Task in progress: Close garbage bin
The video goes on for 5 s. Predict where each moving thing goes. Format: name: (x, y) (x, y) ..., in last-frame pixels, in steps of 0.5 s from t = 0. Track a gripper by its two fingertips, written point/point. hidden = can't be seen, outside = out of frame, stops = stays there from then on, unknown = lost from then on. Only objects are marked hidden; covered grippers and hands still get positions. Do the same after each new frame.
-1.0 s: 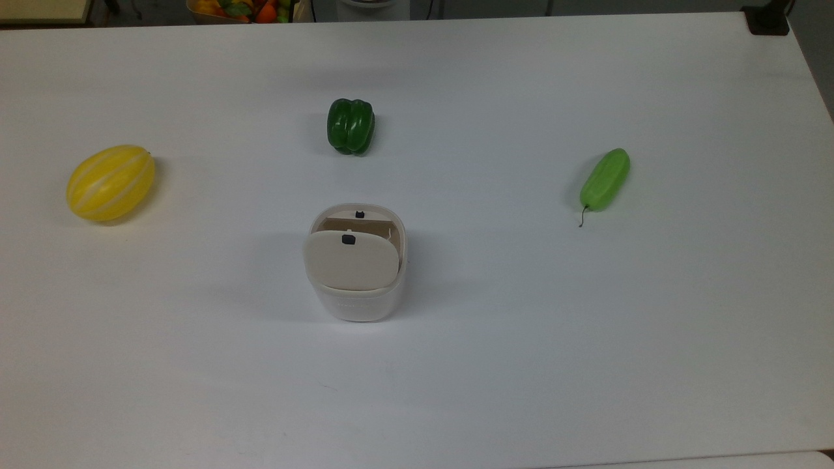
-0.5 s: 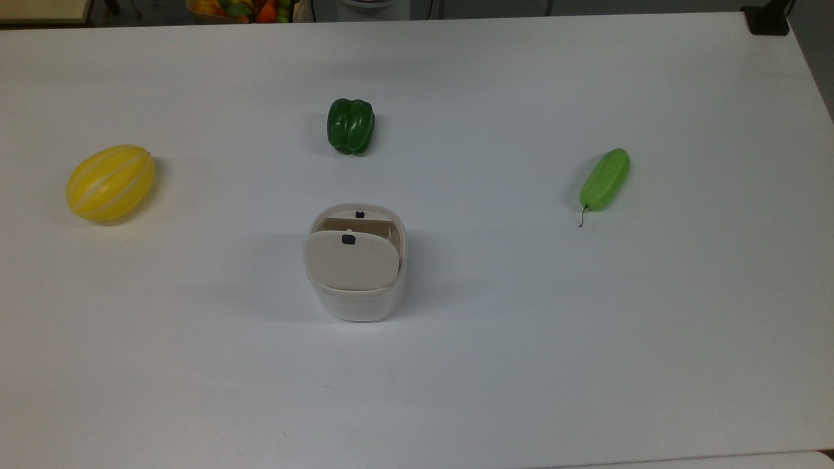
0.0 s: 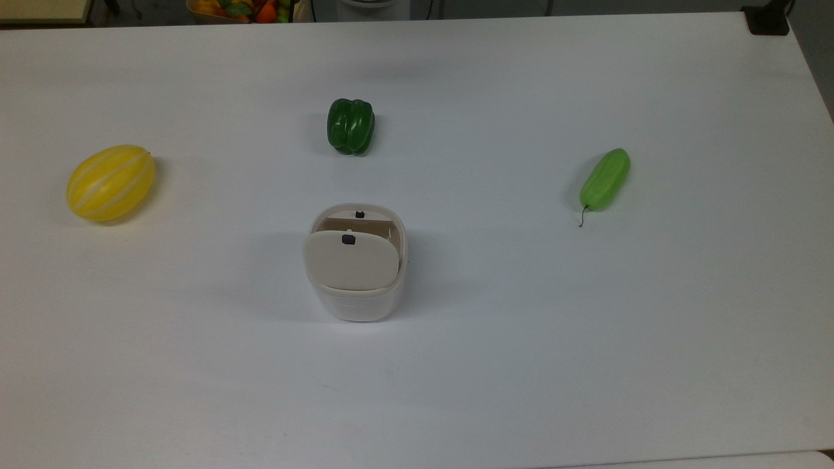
gripper: outside outside (287, 37)/(288, 37) (308, 113)/(309, 112) (318, 166)/(319, 166) (343, 242)/(344, 242) (351, 259)/(352, 259) (359, 217)/(360, 217) (364, 216)/(365, 216) (364, 219)/(365, 219) (341, 157)/(341, 157)

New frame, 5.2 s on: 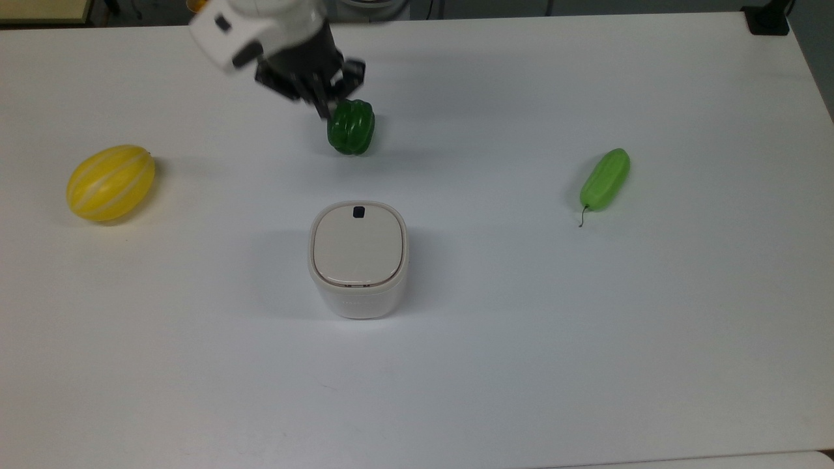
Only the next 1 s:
gripper: (329, 112)/(330, 112) (267, 39)/(308, 42) outside

